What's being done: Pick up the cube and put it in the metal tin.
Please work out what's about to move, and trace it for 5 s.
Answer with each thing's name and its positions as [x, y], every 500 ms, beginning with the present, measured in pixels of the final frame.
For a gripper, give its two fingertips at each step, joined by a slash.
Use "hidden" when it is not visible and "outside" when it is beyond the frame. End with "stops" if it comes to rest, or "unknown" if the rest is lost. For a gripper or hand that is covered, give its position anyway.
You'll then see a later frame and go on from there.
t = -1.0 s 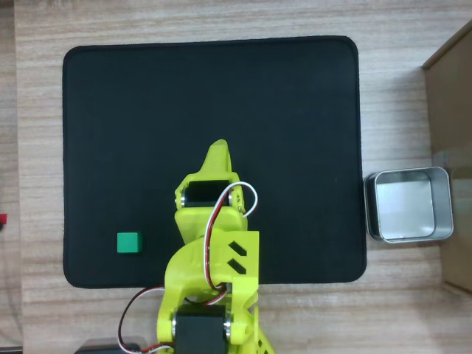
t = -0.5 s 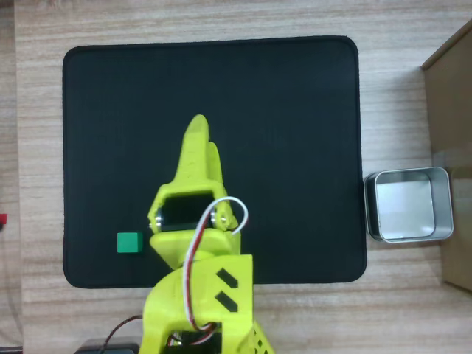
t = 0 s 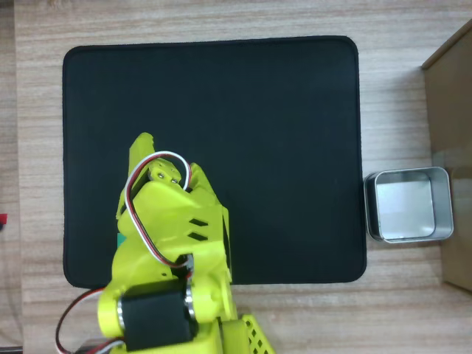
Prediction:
green cube: [130, 243] hidden hidden hidden hidden hidden [174, 194] [238, 184] [294, 184] hidden hidden
gripper: [188, 158]/[154, 135] [152, 204]/[103, 195] [154, 223]/[107, 217] [162, 241]/[119, 240] [165, 247]/[152, 246] [157, 227]/[145, 225] [175, 180]/[163, 173] [231, 182]/[221, 172] [361, 190]/[363, 177] [439, 213]/[447, 201] [432, 199]/[458, 167]

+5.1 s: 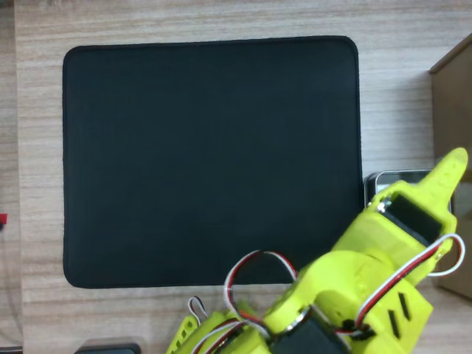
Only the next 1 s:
gripper: [436, 186]/[465, 156] [263, 117]/[264, 106] [215, 152]/[215, 152]

